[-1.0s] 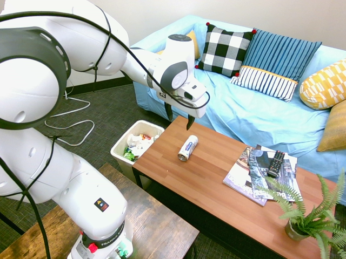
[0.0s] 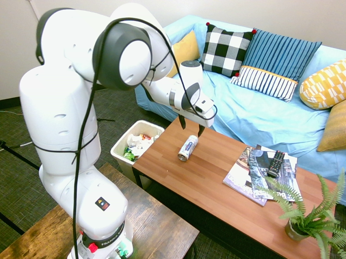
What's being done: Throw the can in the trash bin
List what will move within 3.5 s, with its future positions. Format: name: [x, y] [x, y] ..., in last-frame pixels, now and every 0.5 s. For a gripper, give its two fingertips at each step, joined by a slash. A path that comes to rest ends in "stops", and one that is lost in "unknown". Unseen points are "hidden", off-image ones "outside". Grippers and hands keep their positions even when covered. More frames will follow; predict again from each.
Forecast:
white and blue drink can: [188, 148] [188, 148] [188, 148] [189, 149] [187, 141] [176, 135] [159, 133] [145, 131]
robot gripper: [184, 129]/[198, 137] [181, 138]/[195, 145] [181, 144]/[194, 151] [184, 148]/[194, 153] [183, 140]/[191, 144] [172, 134]/[178, 137] [155, 132]/[161, 135] [141, 131]/[148, 133]

